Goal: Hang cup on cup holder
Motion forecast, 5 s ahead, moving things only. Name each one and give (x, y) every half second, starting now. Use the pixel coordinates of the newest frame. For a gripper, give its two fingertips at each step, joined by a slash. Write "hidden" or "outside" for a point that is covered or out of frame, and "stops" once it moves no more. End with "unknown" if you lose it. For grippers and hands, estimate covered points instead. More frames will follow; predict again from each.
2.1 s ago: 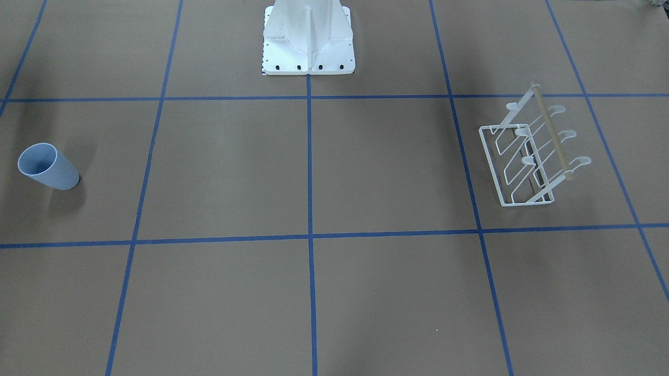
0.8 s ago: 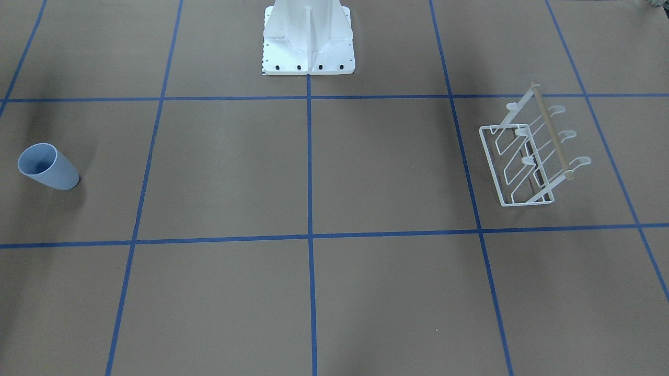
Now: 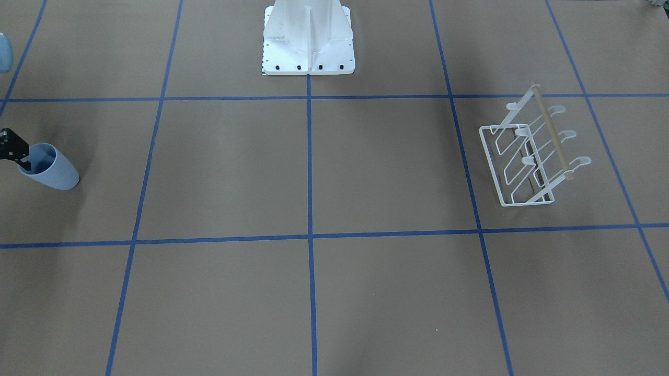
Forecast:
light blue cup: (48, 167) (51, 168) (53, 168) (71, 171) (104, 164) (137, 138) (188, 89) (252, 41) (282, 26) (311, 11) (331, 2)
robot's left gripper: outside outside outside outside outside (627, 135)/(591, 109) (509, 99)/(492, 66) (441, 57)/(430, 24) (388, 29)/outside (372, 20)/outside (366, 8)/outside
robot's right gripper: (31, 165)/outside (33, 166)/(18, 171) (31, 165)/(29, 166) (40, 173)/(39, 174) (77, 170)/(75, 171) (109, 141)/(107, 142) (155, 103)/(154, 105) (233, 55)/(233, 57) (288, 25)/(288, 27) (305, 16)/(305, 18) (312, 11)/(313, 13)

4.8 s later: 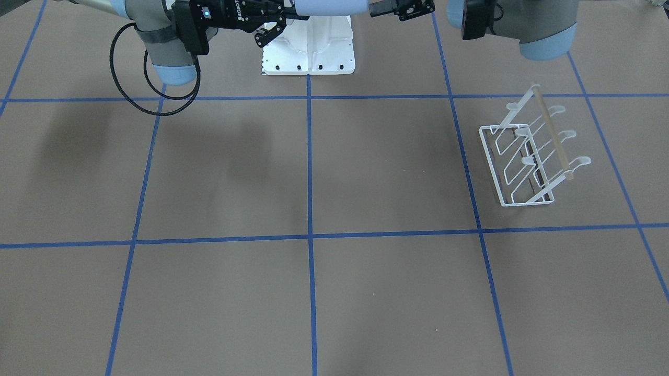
light blue cup: (329, 2) (335, 1) (338, 0) (340, 1) (348, 4) (355, 7) (386, 33) (424, 66) (462, 98) (492, 112) (522, 125)
robot's left gripper: (368, 12)/outside (365, 4)/outside (362, 0)/outside outside outside (372, 10)/outside (414, 42)/(403, 15) (457, 73)/(438, 52) (491, 97)/(465, 81) (540, 100)/(505, 93) (575, 113)/(537, 112)
robot's right gripper: (310, 12)/(310, 15) (317, 7)/(317, 9) (319, 5)/(320, 7) outside/(319, 12) outside/(293, 29) (245, 51)/(239, 93) (186, 124)/(165, 149) (88, 166)/(55, 179) (3, 174)/outside outside outside

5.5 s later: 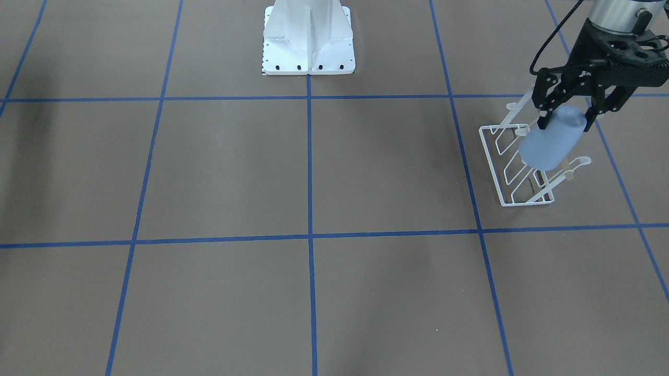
light blue cup: (552, 139) (551, 145) (548, 151) (542, 159) (535, 163) (527, 166) (520, 169) (515, 171) stops
robot's left gripper: (579, 129)/(541, 127) (579, 139)/(543, 137) (573, 141)/(537, 139) (567, 148)/(532, 146) (557, 159)/(524, 158) (548, 159)/(516, 158) (543, 160)/(512, 158) (552, 160)/(510, 158) (576, 157)/(531, 153) outside/(627, 152) outside

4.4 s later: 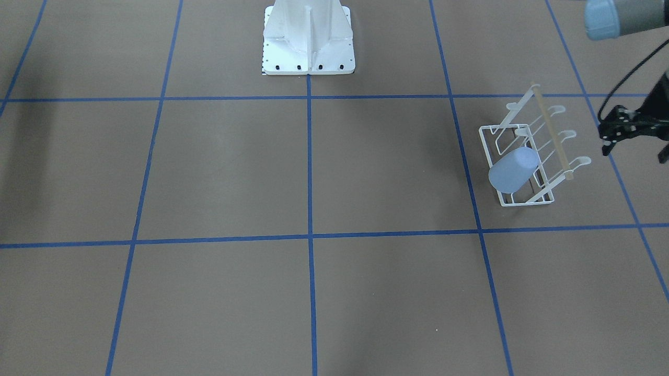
robot's left gripper: (656, 159)/(605, 152) outside outside outside outside outside outside stops

